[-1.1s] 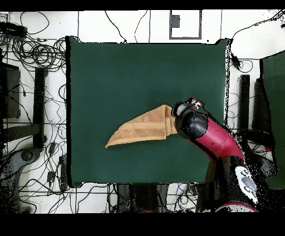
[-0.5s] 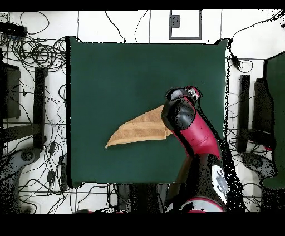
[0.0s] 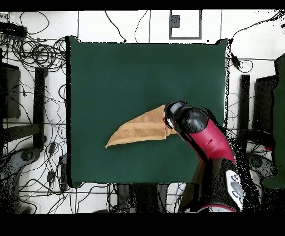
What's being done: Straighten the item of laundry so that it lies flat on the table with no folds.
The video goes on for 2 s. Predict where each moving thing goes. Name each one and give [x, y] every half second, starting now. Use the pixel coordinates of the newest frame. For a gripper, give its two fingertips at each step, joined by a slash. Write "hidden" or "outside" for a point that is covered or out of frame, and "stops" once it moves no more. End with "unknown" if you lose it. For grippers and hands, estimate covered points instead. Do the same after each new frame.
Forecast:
gripper: [179, 115]/[171, 120] [180, 129]/[173, 135] [194, 120]/[187, 127] [196, 114]/[189, 120] [189, 107]/[183, 114]

